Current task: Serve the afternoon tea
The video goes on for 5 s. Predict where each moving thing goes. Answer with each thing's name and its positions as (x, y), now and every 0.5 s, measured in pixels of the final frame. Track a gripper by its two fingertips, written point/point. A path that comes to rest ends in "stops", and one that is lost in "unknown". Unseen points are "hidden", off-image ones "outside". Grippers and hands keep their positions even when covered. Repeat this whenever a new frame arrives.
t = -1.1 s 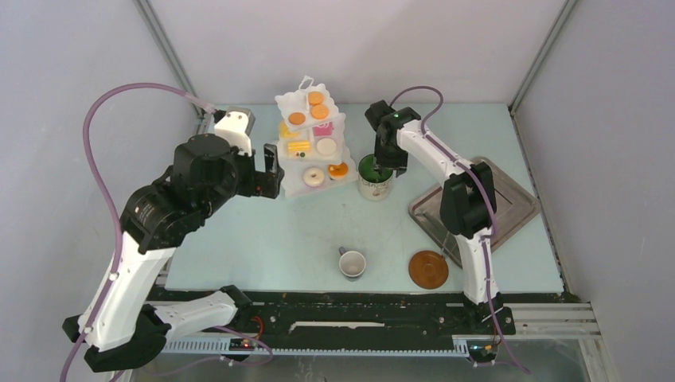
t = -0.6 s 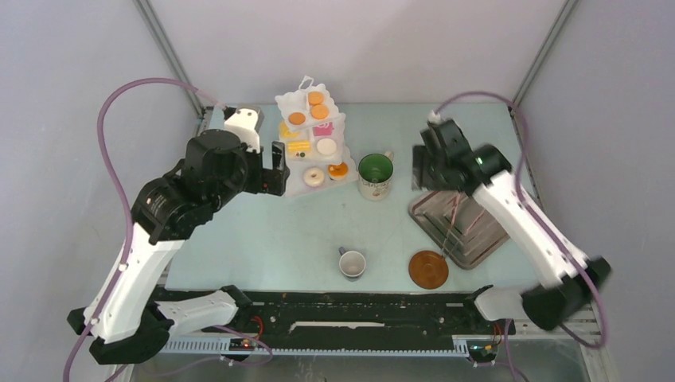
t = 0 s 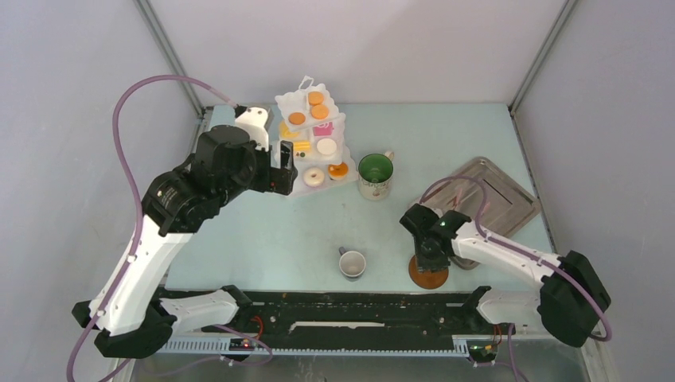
round brown wooden coaster: (428, 269) (428, 269) (419, 263) (383, 237) (378, 235) (373, 235) stops
small grey cup: (352, 264) (352, 264) (352, 264) (352, 264) (352, 264) (352, 264) (352, 264) (359, 249) (368, 231) (372, 225) (372, 225)
robot's right gripper: (423, 271)/(431, 270) (421, 268)/(422, 268) (410, 257)/(411, 256) (369, 228)/(372, 227) (356, 220)/(367, 217) (355, 249)/(370, 240) (361, 262)/(369, 255) (367, 250)/(367, 250) (382, 224)/(382, 224) stops

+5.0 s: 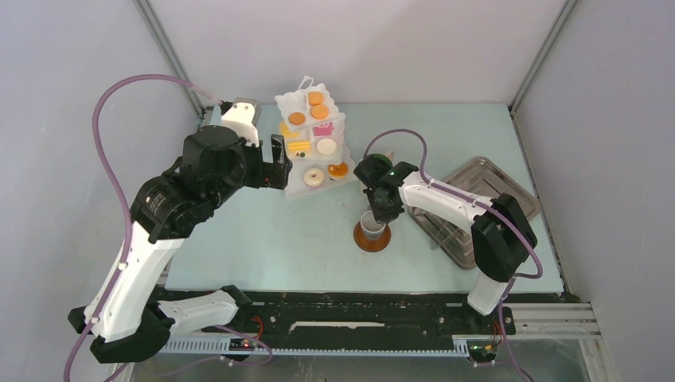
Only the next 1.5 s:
robot's left gripper: (251, 157)/(289, 163) (252, 157)/(289, 163) (243, 147)/(282, 150) (171, 133)/(208, 122)
robot's right gripper: (384, 222)/(385, 221) (376, 223)/(390, 218) (411, 180)/(443, 176) (515, 165)/(559, 167)

